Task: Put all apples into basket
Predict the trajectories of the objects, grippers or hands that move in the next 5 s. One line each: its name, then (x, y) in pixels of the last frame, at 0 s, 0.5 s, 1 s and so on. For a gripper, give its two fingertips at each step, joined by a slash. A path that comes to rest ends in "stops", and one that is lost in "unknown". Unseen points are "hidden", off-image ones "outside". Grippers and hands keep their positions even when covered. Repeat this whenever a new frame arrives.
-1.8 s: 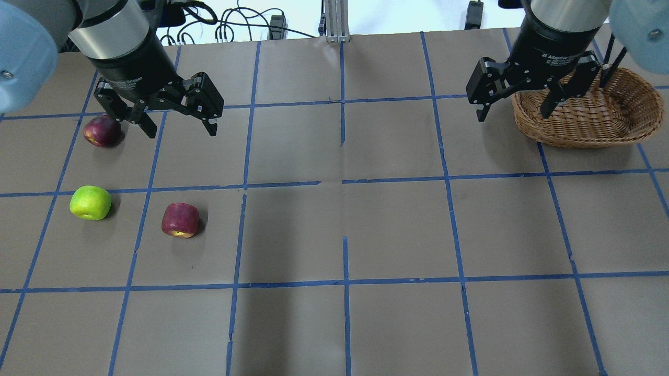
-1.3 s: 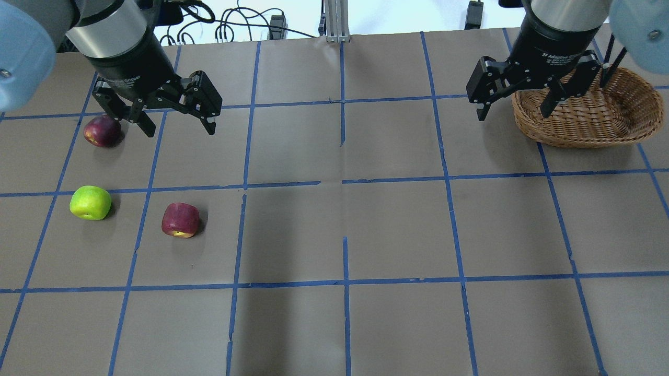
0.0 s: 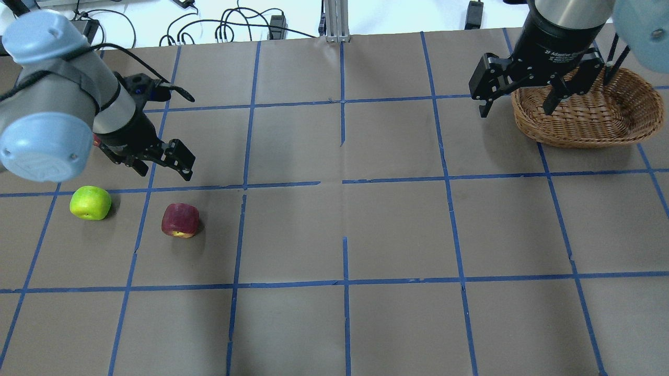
red apple with yellow end: (181, 220) (181, 220) (179, 220) (180, 215) (210, 191) (311, 168) (344, 173) stops
robot's left gripper: (154, 183)/(192, 188) (162, 205)/(197, 212) (164, 219)/(199, 226) (164, 226)/(193, 229) (194, 197)/(225, 196) (297, 177)/(326, 167) (333, 182)/(361, 172) (313, 167)/(350, 156) (200, 157)/(242, 154) (100, 158)/(138, 163) (61, 177)/(94, 188)
robot's right gripper: (484, 113)/(543, 111) (485, 112)/(544, 110) (485, 109)/(543, 107) (490, 108)/(549, 105) (483, 103)/(540, 101) (477, 105)/(534, 104) (474, 111)/(528, 111) (467, 111)/(519, 111) (423, 113)/(469, 111) (358, 135)/(397, 132) (337, 155)/(374, 153)

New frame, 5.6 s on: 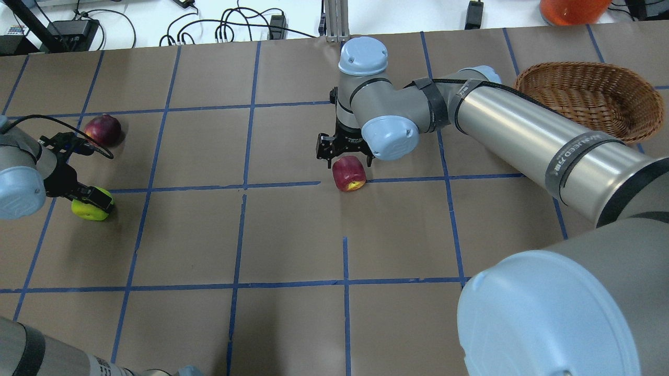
red apple with yellow end: (348, 173) (348, 173) (353, 166) (405, 139) (524, 110) (595, 99) (614, 100) (606, 92) (598, 85) stops
green apple: (91, 203) (97, 192) (129, 172) (216, 148) (308, 162) (350, 173) stops
robot's left gripper: (79, 199)/(109, 208) (83, 199)/(111, 206) (113, 170)/(145, 171) (221, 150)/(255, 143) (325, 171)/(357, 161) (331, 172)/(366, 162) (260, 142)/(298, 135) (134, 120)/(168, 123) (85, 102)/(111, 115) (84, 119)/(105, 135) (93, 131)/(113, 144)
robot's right gripper: (331, 165)/(367, 164) (334, 178)/(369, 177) (333, 173)/(362, 172) (401, 138)/(434, 134) (531, 110)/(567, 105) (582, 102)/(615, 95) (596, 106)/(627, 97) (602, 96)/(641, 85) (563, 86)/(605, 78) (436, 111)/(478, 111) (369, 151)/(408, 154)

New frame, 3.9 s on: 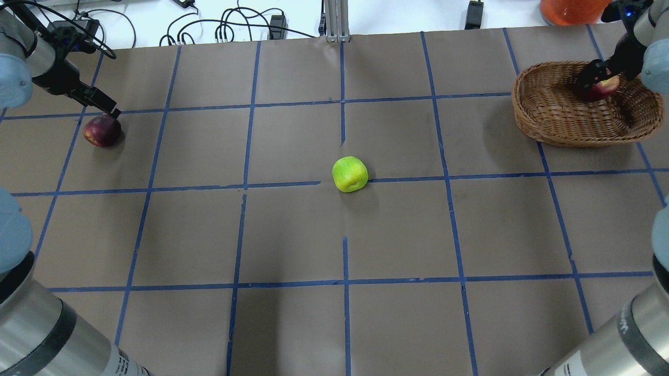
green apple: (350, 173) (350, 173) (350, 173) (350, 173) (349, 174) (349, 173) (354, 166) (419, 134) (495, 104) (576, 89) (593, 94)
dark red apple: (102, 131) (104, 131) (105, 131) (107, 131) (148, 146) (201, 158) (277, 162) (311, 176) (338, 192) (345, 215) (342, 223)
robot's left gripper: (88, 103)/(116, 114) (81, 114)/(103, 129) (91, 130)/(112, 144) (96, 139)/(117, 145) (120, 162)/(148, 161) (191, 166)/(223, 162) (263, 169)/(294, 160) (296, 178)/(326, 170) (323, 193)/(354, 188) (311, 172)/(349, 167) (248, 146)/(293, 145)
robot's right gripper: (583, 88)/(624, 78) (461, 102)/(503, 101) (379, 143)/(418, 146) (347, 163)/(386, 167) (328, 173)/(365, 178) (333, 181)/(368, 183) (338, 171)/(369, 174) (385, 140)/(418, 145) (483, 105)/(520, 105) (553, 96)/(592, 91) (569, 103)/(606, 97)

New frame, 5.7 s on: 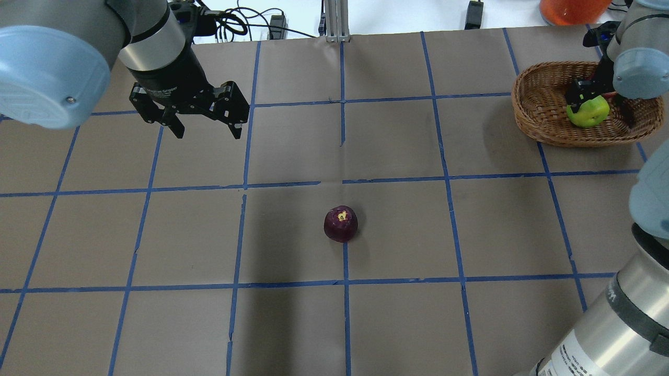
dark red apple: (341, 223) (341, 223) (341, 223) (341, 223) (341, 223) (341, 223) (341, 223) (341, 223) (340, 223) (341, 212) (381, 152)
robot's left gripper: (185, 134)/(237, 134) (172, 126)/(225, 126) (171, 122)/(225, 122) stops
robot's right gripper: (576, 109)/(616, 102) (573, 94)/(616, 86) (480, 98)/(523, 96) (379, 134)/(420, 139) (338, 176)/(377, 183) (327, 195)/(365, 202) (329, 210)/(367, 216) (324, 217)/(362, 223) (322, 223)/(358, 229) (323, 215)/(353, 221) (365, 152)/(395, 161)

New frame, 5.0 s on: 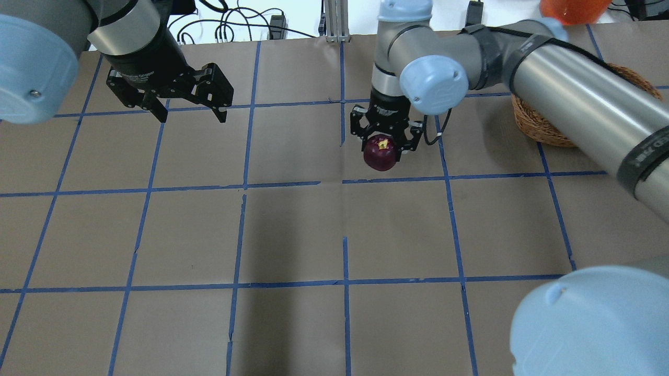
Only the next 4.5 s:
dark red apple: (382, 151) (478, 100) (551, 86) (559, 90) (552, 87) (549, 85) (550, 85) hidden hidden hidden
robot's right gripper: (366, 151)/(396, 160) (463, 97)/(496, 104) (536, 88)/(570, 88) (544, 93)/(577, 93) (537, 96)/(577, 96) (547, 77)/(595, 76) (494, 86)/(549, 81) (475, 137)/(531, 134) (465, 136)/(520, 137) (470, 140)/(528, 141)

